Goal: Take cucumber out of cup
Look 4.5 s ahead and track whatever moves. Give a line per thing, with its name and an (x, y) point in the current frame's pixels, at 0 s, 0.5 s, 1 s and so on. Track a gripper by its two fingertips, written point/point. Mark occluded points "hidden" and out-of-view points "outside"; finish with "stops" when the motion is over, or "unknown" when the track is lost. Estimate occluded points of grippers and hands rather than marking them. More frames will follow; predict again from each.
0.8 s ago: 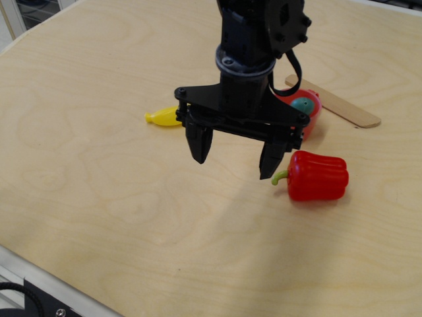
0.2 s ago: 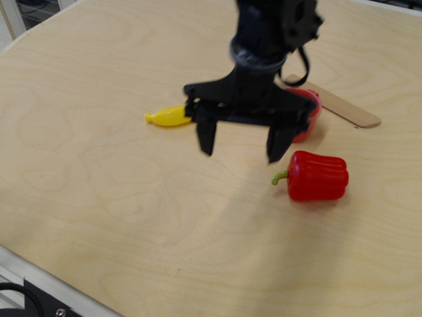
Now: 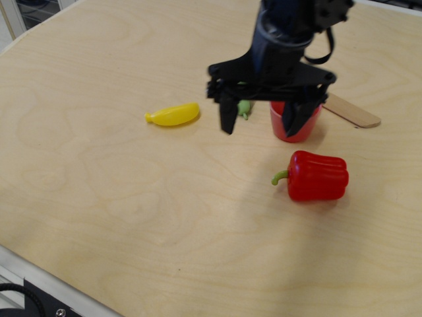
green toy cucumber: hidden hidden (300, 110) (303, 108) (301, 98) (292, 74) (284, 50) (224, 111) (175, 152) (161, 166)
black robot gripper: (229, 133)/(289, 136) (270, 126)/(322, 122) (296, 120)/(338, 112) (298, 119)/(332, 111) (297, 108)/(325, 100) (288, 84)/(317, 76) (280, 60)/(309, 52) (216, 126)/(249, 117) (168, 166)/(199, 157) (154, 181)/(183, 171)

